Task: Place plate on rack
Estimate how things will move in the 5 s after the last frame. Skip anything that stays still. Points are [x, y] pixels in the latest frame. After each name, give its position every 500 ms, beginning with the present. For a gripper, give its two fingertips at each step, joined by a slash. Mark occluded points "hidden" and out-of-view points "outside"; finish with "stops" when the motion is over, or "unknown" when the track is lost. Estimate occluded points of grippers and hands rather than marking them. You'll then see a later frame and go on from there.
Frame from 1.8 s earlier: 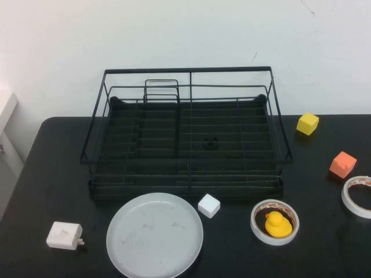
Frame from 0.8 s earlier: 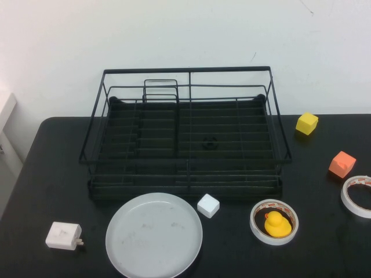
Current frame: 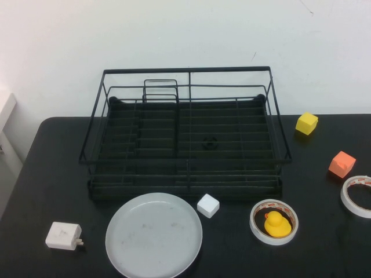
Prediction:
light gray plate: [154, 236] [154, 236] [154, 236] [154, 236] [154, 236] [154, 236] [154, 236] [154, 236] [155, 243] [149, 255] [136, 240]
robot's left gripper: outside outside outside [27, 230]/[27, 230] [47, 222]/[47, 222] [49, 224]/[49, 224] [53, 228]/[53, 228] [56, 228]/[56, 228] [64, 230]/[64, 230] [71, 230]/[71, 230] [76, 197]/[76, 196]
robot's right gripper: outside outside outside [364, 227]/[364, 227] [252, 249]/[252, 249] [193, 241]/[195, 240] [196, 233]/[216, 231] [185, 236]/[203, 237] [198, 234]/[205, 235] [194, 243]/[195, 243] [180, 203]/[181, 202]

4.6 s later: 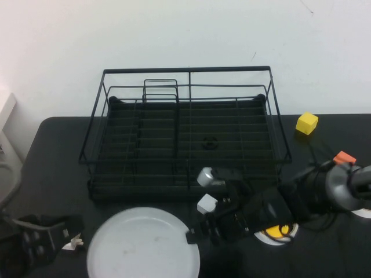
light gray plate: [144, 257] [134, 235] [135, 234] [122, 231] [120, 228] [97, 172] [81, 89] [111, 83] [136, 105] [151, 122] [156, 124]
robot's left gripper: [74, 223]/[74, 223] [73, 197]/[75, 195] [46, 242]/[76, 225] [35, 256]/[61, 242] [47, 249]/[51, 247] [29, 184]/[34, 185] outside [59, 61]/[64, 64] [99, 76]/[101, 80] [124, 99]/[126, 103] [123, 96]/[125, 100]
robot's right gripper: [190, 239]/[190, 239] [184, 198]/[184, 198] [192, 195]/[192, 195] [175, 185]/[175, 185] [170, 189]/[174, 186] [195, 122]/[197, 116] [361, 143]/[362, 138] outside outside outside outside

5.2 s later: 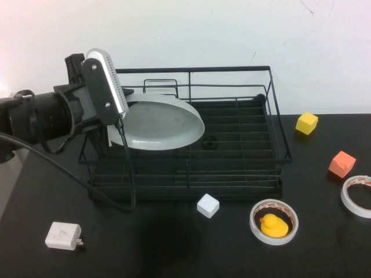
light gray plate: [155, 122] [151, 92] [154, 88] [158, 85] [162, 82] [157, 100] [156, 107] [157, 106] stops
robot's left gripper: [123, 93]/[125, 97] [115, 61]/[117, 65] [124, 55]/[126, 59] [129, 51]/[130, 54] [131, 55]/[133, 59] [132, 68]/[136, 78] [120, 32]/[130, 50] outside [84, 100]/[84, 100] [79, 222]/[79, 223] [70, 244]/[71, 244]

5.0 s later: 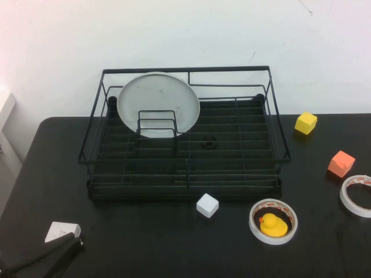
robot's left gripper: [70, 244]/[71, 244] [63, 240]/[63, 241] outside outside outside stops

